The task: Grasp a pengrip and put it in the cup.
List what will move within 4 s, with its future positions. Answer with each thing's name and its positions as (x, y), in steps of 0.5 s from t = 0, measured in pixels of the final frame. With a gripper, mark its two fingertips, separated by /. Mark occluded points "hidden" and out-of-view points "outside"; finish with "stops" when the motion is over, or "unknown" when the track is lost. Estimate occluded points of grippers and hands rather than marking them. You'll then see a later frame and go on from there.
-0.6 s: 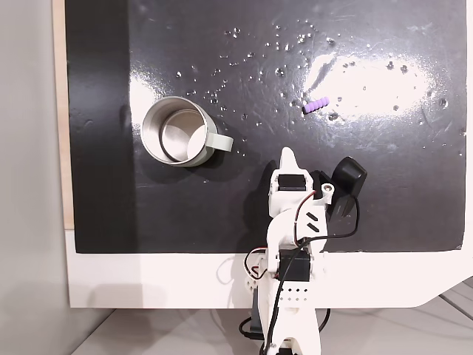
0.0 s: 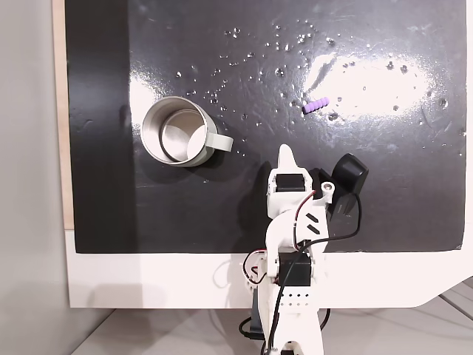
gripper: (289, 152)/(289, 152) (295, 120)/(295, 116) (322, 115)/(321, 99) (323, 116)/(322, 99) (325, 113)/(324, 105) (330, 110)/(330, 110) (300, 105)/(300, 105) (231, 114)/(231, 113) (188, 124)/(188, 124)

